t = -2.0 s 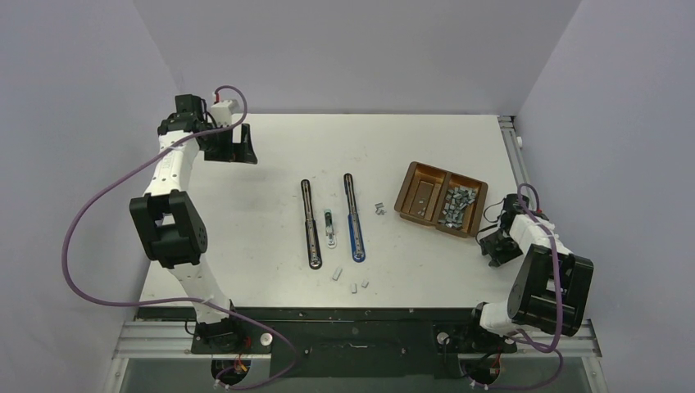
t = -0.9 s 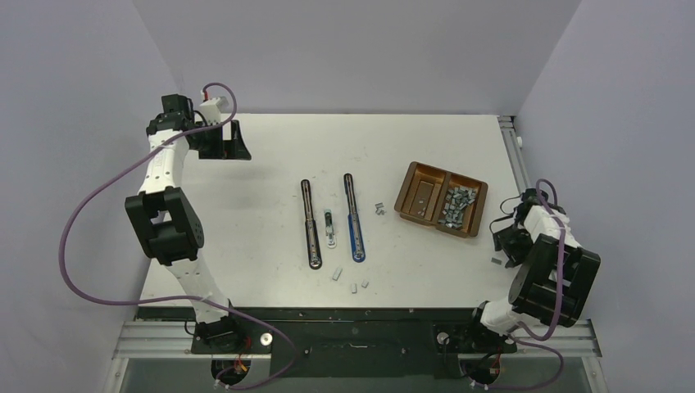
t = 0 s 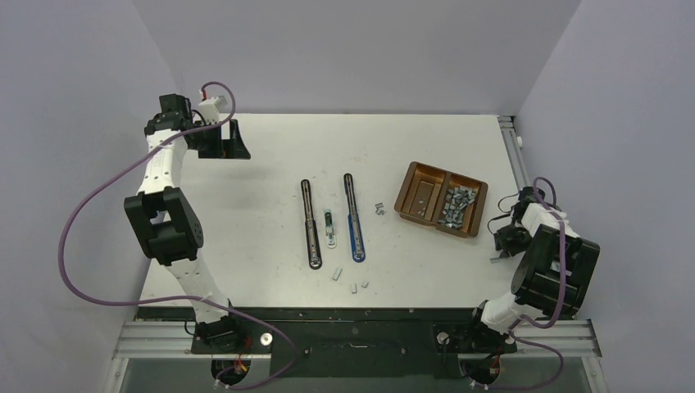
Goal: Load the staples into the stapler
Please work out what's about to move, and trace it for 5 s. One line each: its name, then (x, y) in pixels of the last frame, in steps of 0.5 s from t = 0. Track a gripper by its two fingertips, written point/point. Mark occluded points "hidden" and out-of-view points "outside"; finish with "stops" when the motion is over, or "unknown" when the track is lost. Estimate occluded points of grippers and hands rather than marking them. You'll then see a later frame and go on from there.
robot's left gripper: (229, 156)/(250, 156) (229, 156)/(250, 156) (229, 156)/(250, 156) (229, 156)/(250, 156) (229, 156)/(250, 156) (228, 158)/(250, 157) (223, 158)/(246, 159) (214, 164)/(240, 165) (209, 164)/(237, 166) (209, 165)/(237, 167) (209, 171)/(237, 173)
robot's right gripper: (498, 252)/(500, 256) (493, 248)/(497, 253) (492, 257)/(499, 270) (492, 257)/(495, 263) (493, 257)/(495, 261) (482, 254)/(483, 256) (439, 255)/(441, 256) (395, 244)/(397, 244) (382, 255)/(384, 255) (377, 255)/(387, 255) (375, 253)/(382, 252)

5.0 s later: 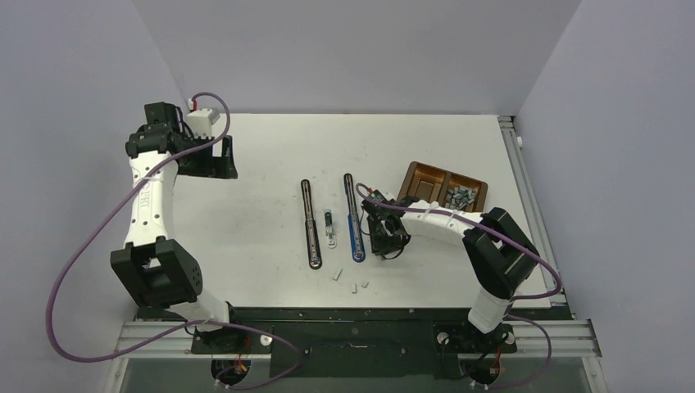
robot's left gripper: (209, 173)/(237, 175) (206, 174)/(235, 177) (206, 177)/(235, 179) (207, 183)/(236, 185) (206, 188)/(236, 188) (207, 192)/(236, 191) stops
robot's right gripper: (376, 253)/(381, 253) (378, 255)/(385, 254) (380, 255)/(384, 254) (380, 253)/(382, 253) (373, 235)/(375, 235) (360, 224)/(362, 224) (358, 227)/(360, 227) (356, 229)/(358, 229) stops

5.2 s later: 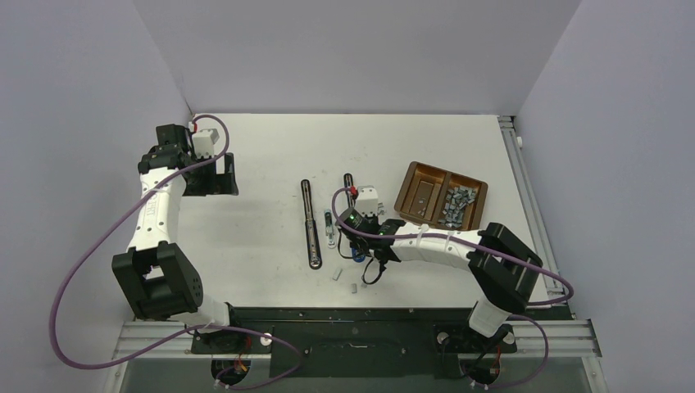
robot's right gripper: (355, 235)/(357, 235) (356, 237)/(358, 237) (356, 239)/(358, 239) (353, 240)/(359, 240) (352, 242)/(362, 241) (365, 255)/(376, 254) (359, 282)/(369, 281) (358, 288)/(366, 286) (358, 283)/(363, 282) stops

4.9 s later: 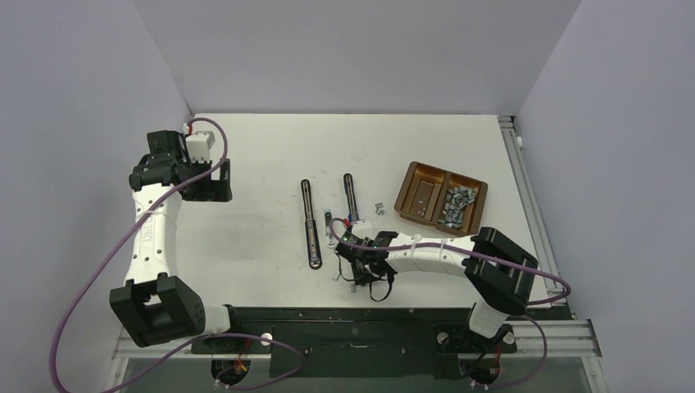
robot's right gripper: (359, 281)/(361, 280) (354, 270)/(356, 270) (331, 243)/(333, 243) (330, 232)/(332, 232) (330, 232)/(332, 231) (327, 229)/(329, 228) (326, 228)/(328, 228) (327, 229)/(329, 229) (330, 234)/(332, 233) (350, 233)/(352, 233) (379, 259)/(381, 259)

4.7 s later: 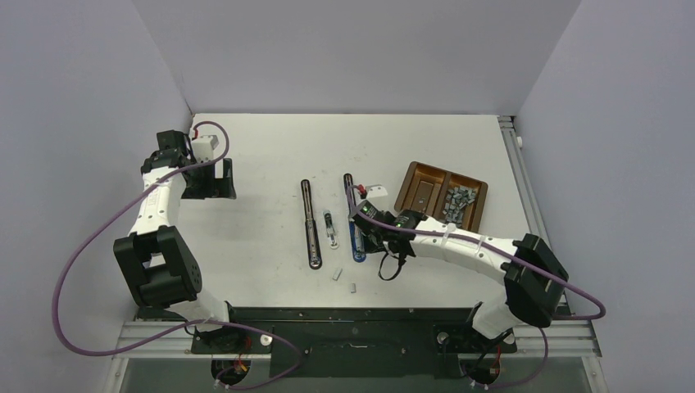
robot's right gripper: (368, 244)/(370, 243) (376, 261)/(378, 261) (375, 264)/(379, 263) (375, 263)/(382, 261) (375, 266)/(383, 265) (378, 265)/(383, 264) (378, 263)/(383, 262) (376, 255)/(385, 253) (373, 257)/(382, 254) (373, 260)/(381, 258) (375, 262)/(380, 261)

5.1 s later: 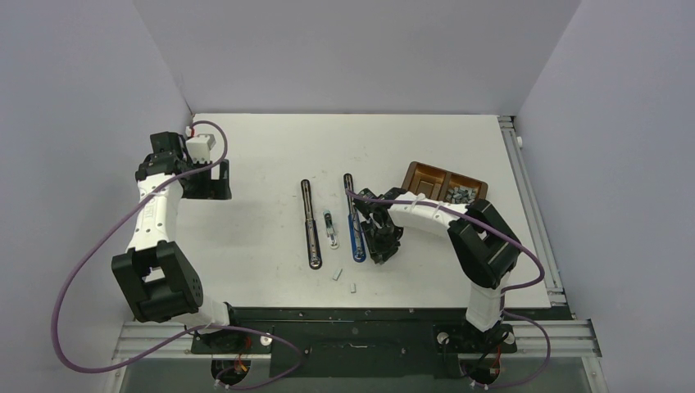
robot's right gripper: (375, 262)/(380, 261) (376, 261)/(379, 261) (375, 260)/(380, 259) (376, 259)/(381, 258) (376, 255)/(380, 254) (376, 260)/(382, 258) (375, 260)/(379, 259) (377, 259)/(379, 259) (377, 257)/(379, 257) (366, 244)/(368, 243) (336, 227)/(338, 226)

